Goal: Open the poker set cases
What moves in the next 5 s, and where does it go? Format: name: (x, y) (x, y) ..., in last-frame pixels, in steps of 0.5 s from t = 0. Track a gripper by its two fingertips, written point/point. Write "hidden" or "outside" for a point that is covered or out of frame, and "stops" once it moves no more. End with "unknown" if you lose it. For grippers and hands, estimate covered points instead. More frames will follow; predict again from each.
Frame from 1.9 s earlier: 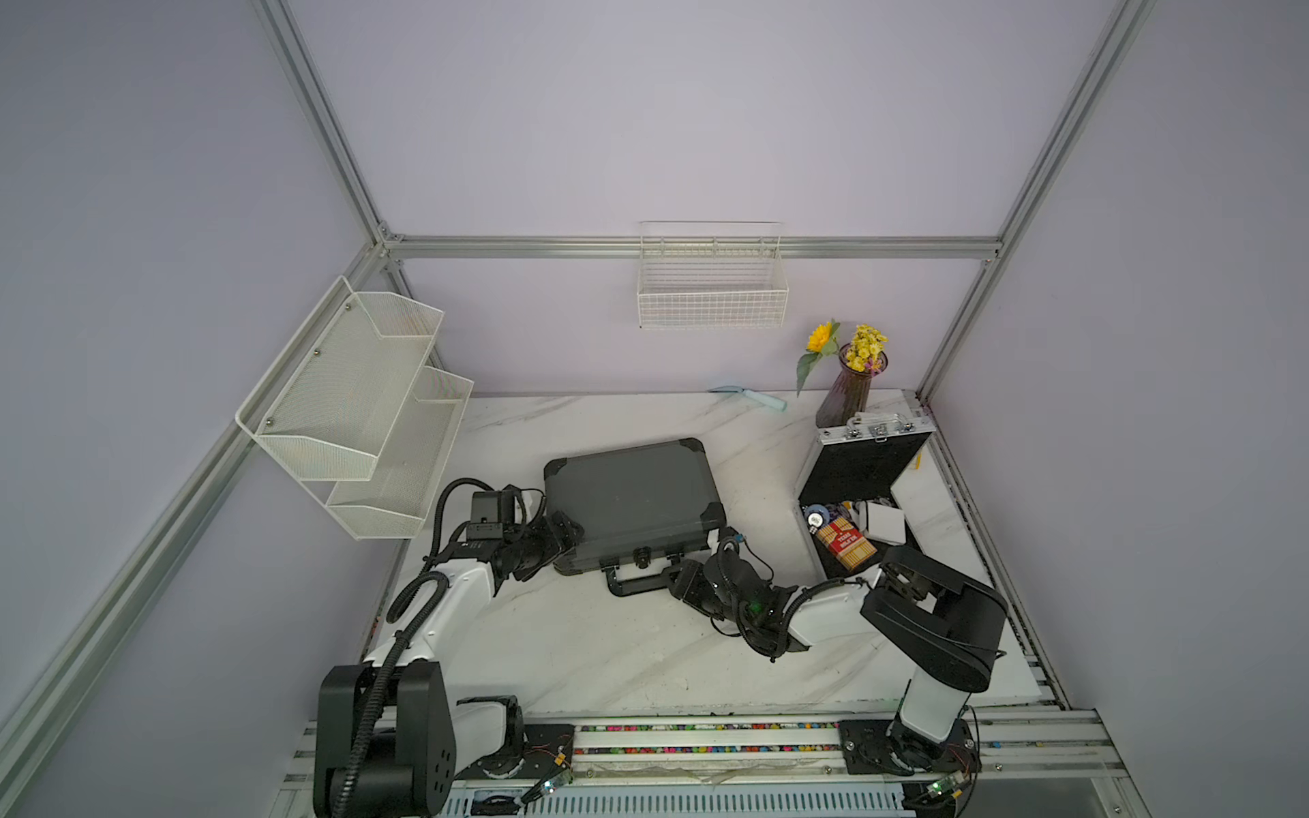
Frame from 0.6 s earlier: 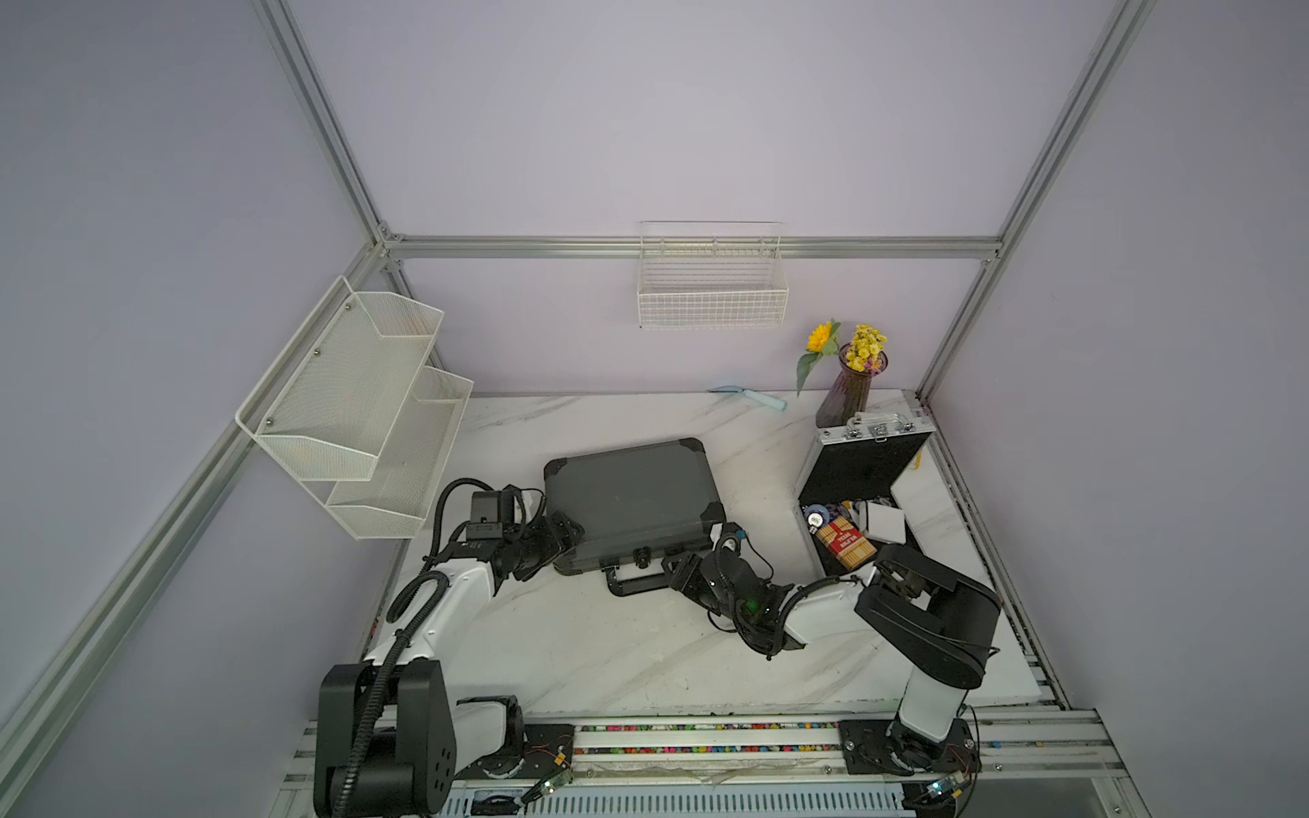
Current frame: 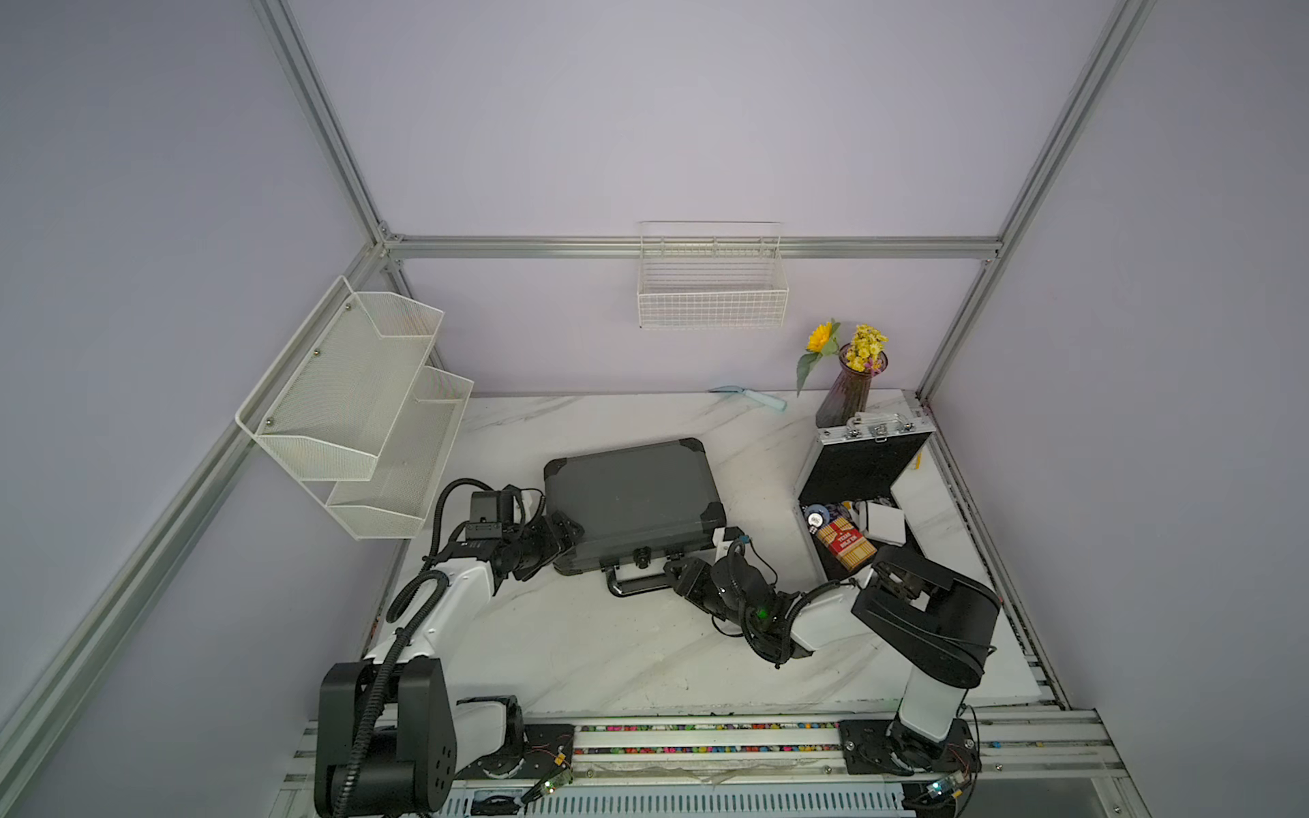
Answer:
robot's left gripper: (551, 553)/(582, 531) (552, 554)/(582, 531) (552, 554)/(582, 531) (552, 553)/(582, 531) (531, 535)/(568, 522) (601, 525)/(633, 567) (641, 548)/(657, 596) (639, 554)/(654, 602) (637, 554)/(651, 599) (638, 544)/(654, 587) (639, 545)/(654, 584)

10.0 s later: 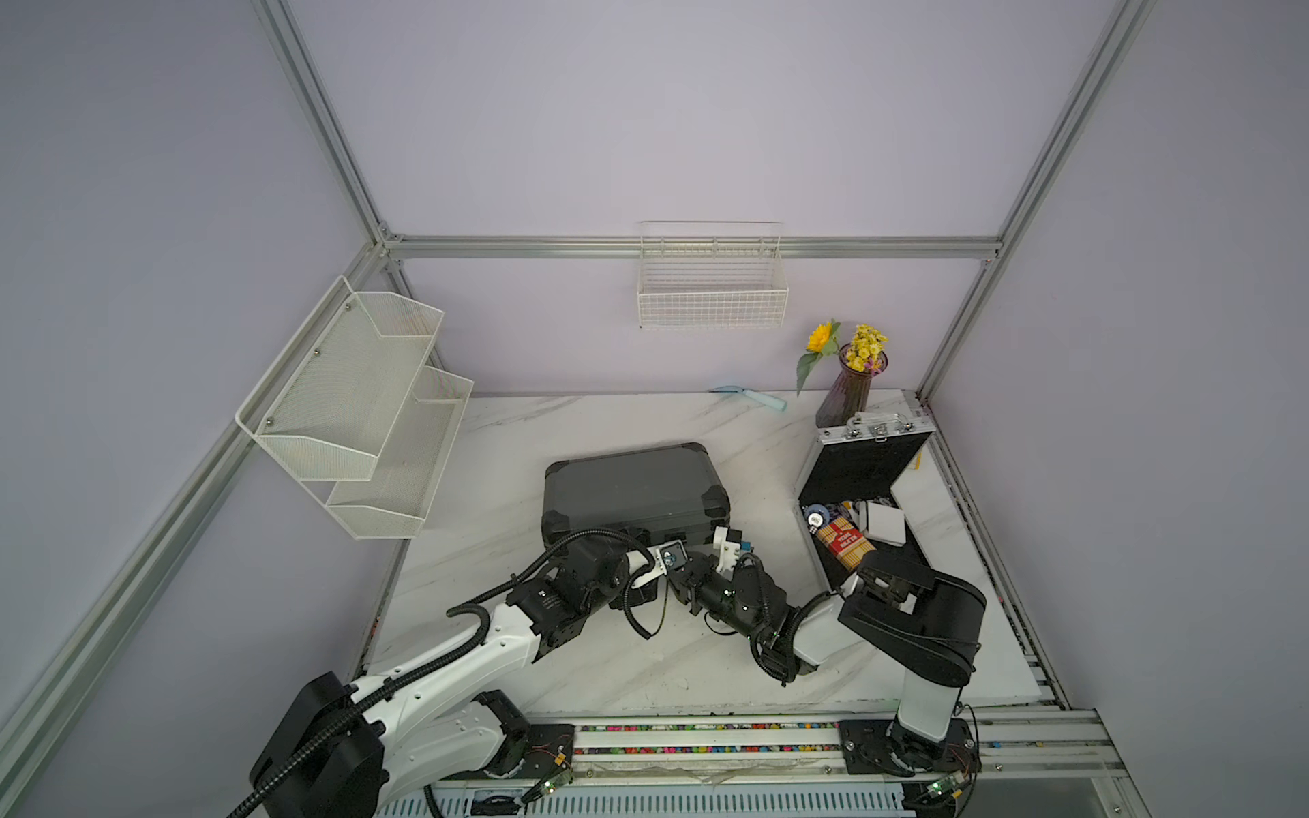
robot's left gripper: (640, 532)/(654, 573) (641, 538)/(651, 576) (642, 548)/(649, 583) (642, 552)/(648, 585) (637, 563)/(641, 593) (642, 532)/(653, 577) (643, 540)/(652, 584) (636, 530)/(650, 573) (613, 505)/(636, 546) (622, 531)/(637, 571) (644, 531)/(652, 567)
robot's right gripper: (655, 554)/(656, 560) (656, 555)/(657, 561) (657, 560)/(658, 566) (657, 561)/(658, 568) (656, 559)/(657, 565) (656, 556)/(657, 562) (658, 562)/(659, 568) (660, 561)/(660, 567) (658, 561)/(658, 567) (660, 546)/(660, 552) (649, 524)/(650, 528)

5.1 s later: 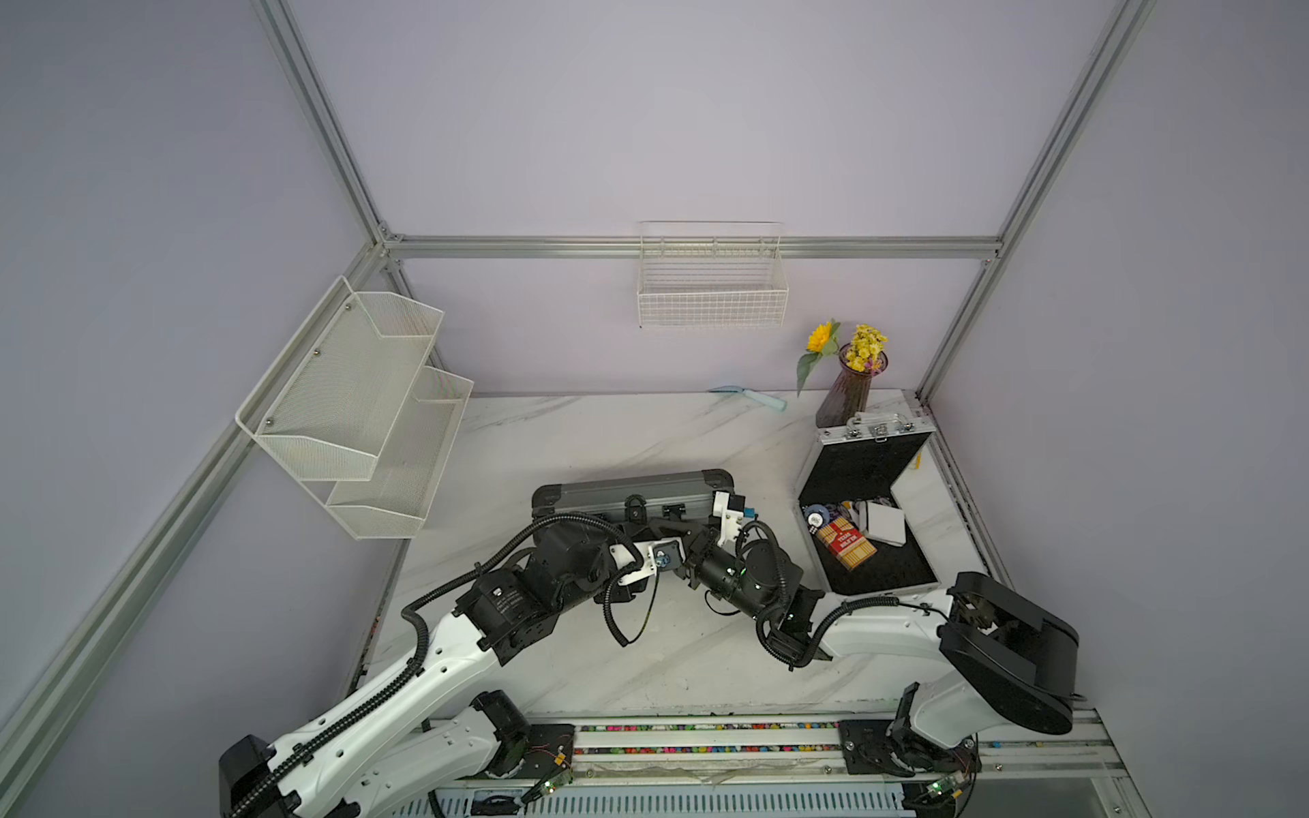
large dark grey poker case: (634, 511) (636, 513) (641, 513) (646, 513) (629, 510) (612, 507) (602, 502) (608, 499) (640, 466) (648, 468) (562, 546)
robot's left gripper: (644, 530)/(651, 563) (642, 526)/(646, 546) (650, 528)/(652, 542) (658, 514)/(662, 525) (635, 492)/(642, 498) (618, 467)/(627, 468) (620, 445)/(628, 443) (606, 438)/(613, 434) (642, 404)/(648, 399) (631, 413)/(637, 408) (518, 516)/(522, 508)
robot's right gripper: (649, 524)/(650, 529) (654, 526)/(655, 531) (663, 523)/(664, 528) (700, 511)/(701, 520) (756, 492)/(754, 505) (743, 505)/(746, 519) (737, 508)/(743, 522) (695, 501)/(712, 510) (720, 487)/(740, 492) (713, 485)/(737, 489) (650, 526)/(679, 520)

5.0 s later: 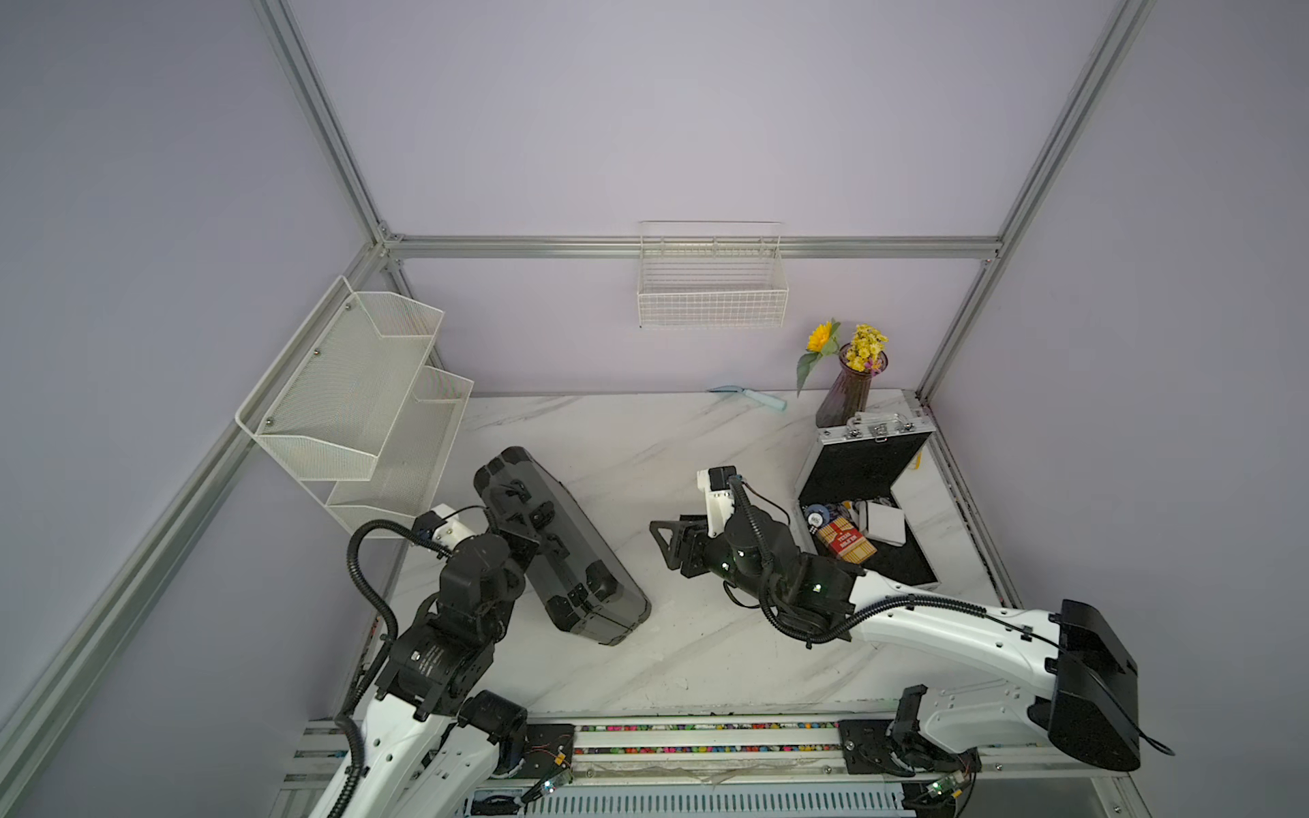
large dark grey poker case: (562, 546) (538, 560) (539, 561) (540, 562) (543, 560) (571, 540) (598, 519) (687, 497) stops
robot's left gripper: (518, 516)/(522, 508) (499, 536)/(501, 529) (475, 558)/(477, 551) (495, 551)/(496, 544) (489, 564)/(490, 556) (510, 597)/(512, 589) (565, 591)/(567, 583) (683, 572)/(691, 548) (641, 548)/(657, 522) (571, 474)/(603, 456) (599, 507)/(626, 487)
robot's right gripper: (650, 526)/(679, 520) (568, 651)/(607, 594) (542, 665)/(580, 606) (586, 645)/(623, 594) (593, 634)/(632, 586) (621, 586)/(669, 552) (658, 547)/(715, 522) (695, 546)/(746, 535) (706, 576)/(741, 579) (713, 569)/(743, 576) (683, 565)/(713, 562)

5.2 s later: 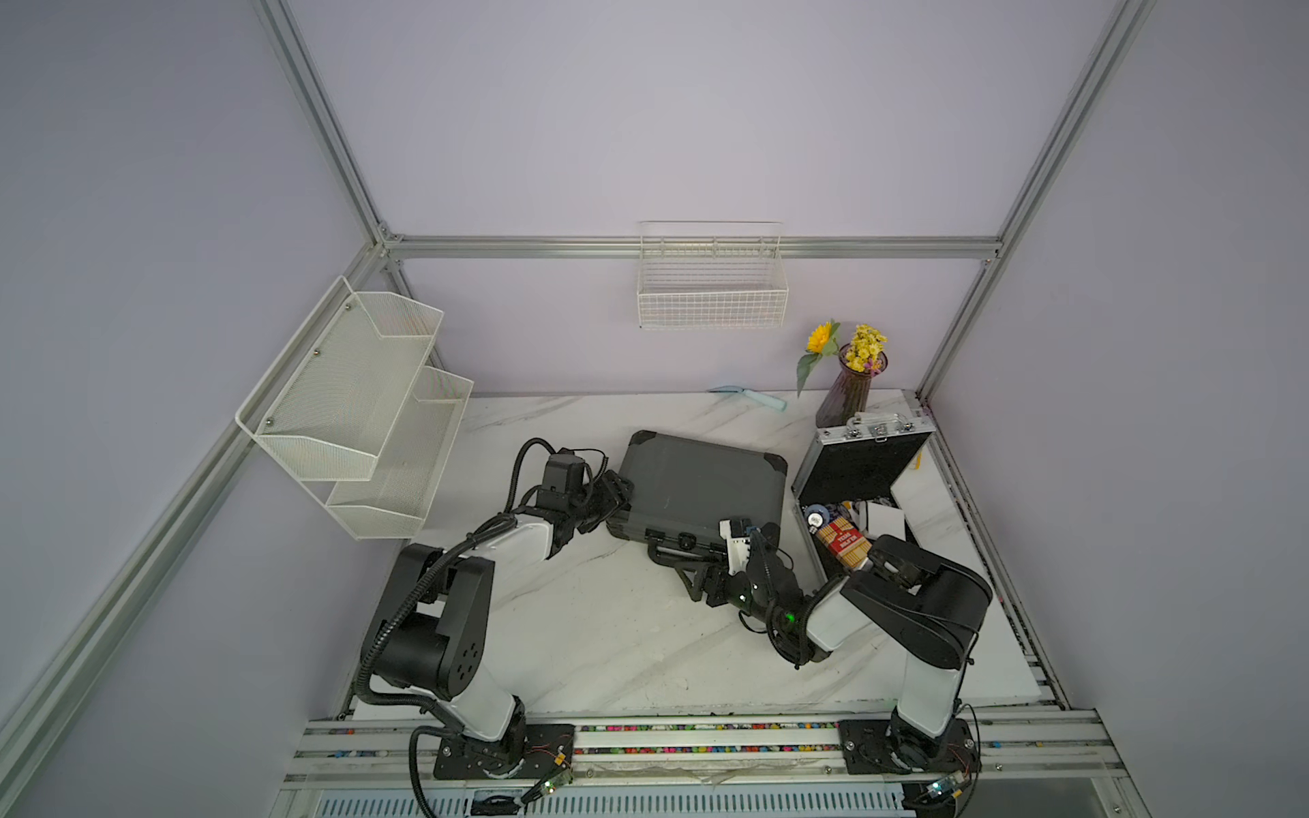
robot's left gripper: (610, 507)/(633, 487) (620, 512)/(642, 493) (615, 530)/(641, 512) (678, 512)/(706, 554) (703, 540)/(713, 585) (703, 543)/(711, 585) (710, 539)/(717, 578) (718, 552)/(720, 578) (718, 545)/(721, 588) (703, 511)/(714, 557) (667, 481)/(695, 522)
robot's right gripper: (678, 564)/(705, 559) (695, 560)/(709, 562) (705, 552)/(712, 557) (710, 555)/(717, 561) (714, 558)/(721, 564) (715, 560)/(722, 565) (716, 560)/(722, 566) (718, 560)/(724, 566) (721, 561)/(726, 568) (728, 570)/(734, 587) (740, 554)/(747, 572)

